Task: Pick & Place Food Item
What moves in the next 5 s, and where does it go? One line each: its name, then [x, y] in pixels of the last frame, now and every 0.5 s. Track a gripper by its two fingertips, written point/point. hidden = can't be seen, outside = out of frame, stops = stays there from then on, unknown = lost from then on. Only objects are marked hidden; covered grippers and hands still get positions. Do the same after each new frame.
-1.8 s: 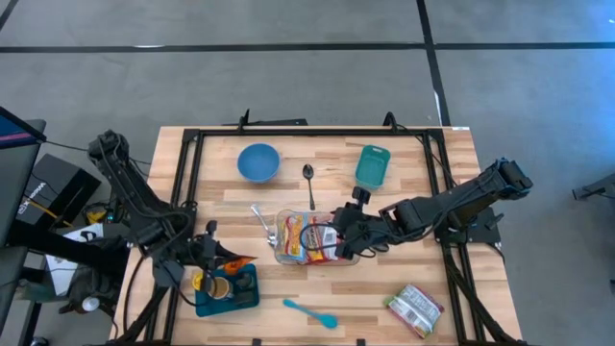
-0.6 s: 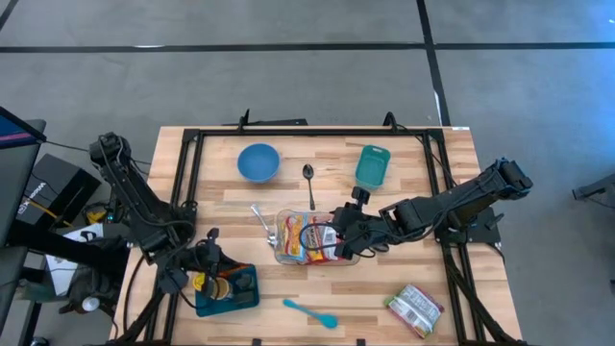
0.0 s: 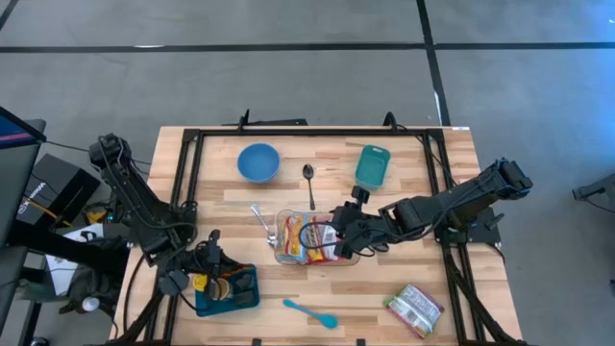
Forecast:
robot's left gripper: [243, 267]/[243, 267] [246, 270]/[246, 270] [247, 271]/[247, 271] [248, 271]/[248, 271] [246, 268]/[246, 268] [246, 268]/[246, 269] [245, 265]/[246, 272] [242, 261]/[242, 267] [239, 226]/[241, 232] [245, 199]/[248, 204] [248, 202]/[252, 207]
robot's right gripper: [328, 221]/[330, 213] [327, 218]/[330, 210] [327, 218]/[330, 210] [327, 218]/[330, 210] [327, 218]/[330, 210] [327, 218]/[330, 210] [327, 218]/[330, 210] [327, 218]/[330, 210] [327, 218]/[330, 210] [334, 217]/[337, 210] [351, 220]/[354, 213]

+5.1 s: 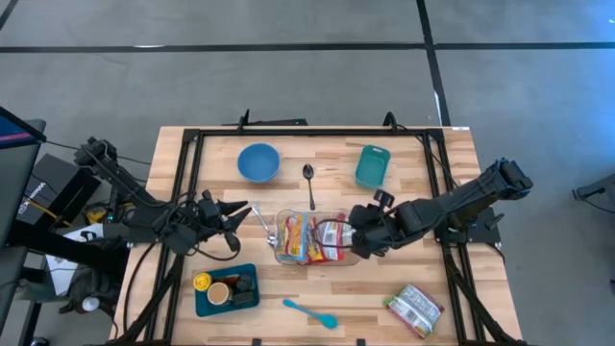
robot's right gripper: [355, 223]/[359, 216] [376, 235]/[379, 228] [385, 237]/[389, 230] [385, 246]/[390, 240] [384, 248]/[389, 242] [375, 248]/[380, 242] [373, 242]/[379, 237] [373, 243]/[379, 238] [385, 237]/[390, 230] [389, 244]/[393, 239] [392, 247]/[398, 244]

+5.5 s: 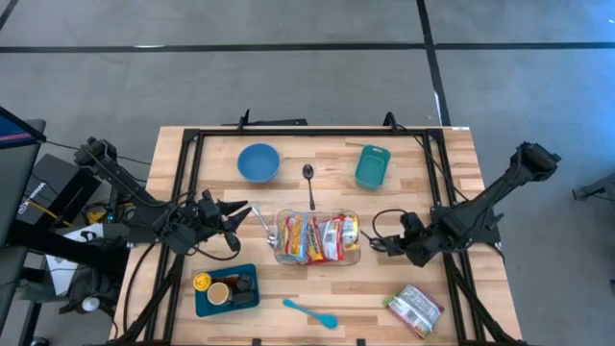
dark metal spoon: [365, 234] [365, 233] [364, 233] [363, 233] [360, 231] [361, 229] [359, 228] [359, 225] [361, 217] [364, 202] [369, 179]
robot's right gripper: [388, 248]/[393, 247] [388, 248]/[393, 247] [383, 250]/[389, 249] [380, 245]/[385, 245] [381, 244]/[383, 244] [381, 244]/[382, 244] [380, 241]/[380, 241] [379, 237]/[379, 237] [383, 231]/[383, 231] [384, 219]/[385, 219] [386, 199]/[386, 199]

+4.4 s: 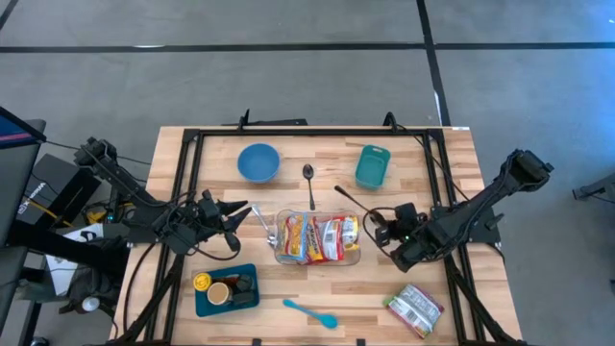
dark metal spoon: [363, 207] [367, 184] [378, 162] [375, 149] [371, 151] [374, 155] [372, 158] stops
robot's right gripper: [384, 222]/[384, 222] [385, 203]/[385, 203] [391, 183]/[391, 183] [390, 171]/[390, 171] [383, 171]/[383, 171] [383, 176]/[383, 176] stops

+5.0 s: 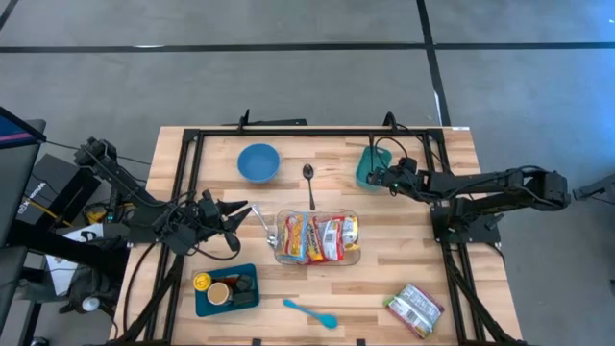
robot's left gripper: [248, 202]/[252, 207] [248, 202]/[252, 207] [248, 202]/[252, 207] [248, 202]/[252, 207] [249, 201]/[252, 206] [249, 184]/[253, 189] [248, 169]/[253, 174] [265, 196]/[267, 203] [260, 205]/[260, 212] [263, 214]/[261, 220] [262, 215]/[259, 220]
robot's right gripper: [381, 175]/[385, 176] [381, 172]/[385, 173] [380, 172]/[384, 172] [376, 184]/[379, 183] [376, 197]/[378, 194] [380, 189]/[383, 186] [380, 189]/[383, 186] [379, 190]/[382, 187] [378, 197]/[380, 194] stops

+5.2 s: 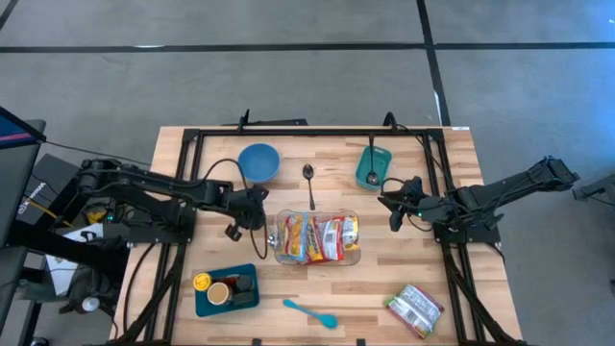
robot's left gripper: [264, 215]/[260, 220] [262, 220]/[257, 224] [265, 221]/[260, 225] [265, 224]/[261, 228] [265, 222]/[261, 226] [264, 224]/[261, 227] [263, 225]/[262, 226] [263, 226]/[262, 226] [263, 229]/[262, 229] [262, 227]/[261, 227] [261, 219]/[261, 220]

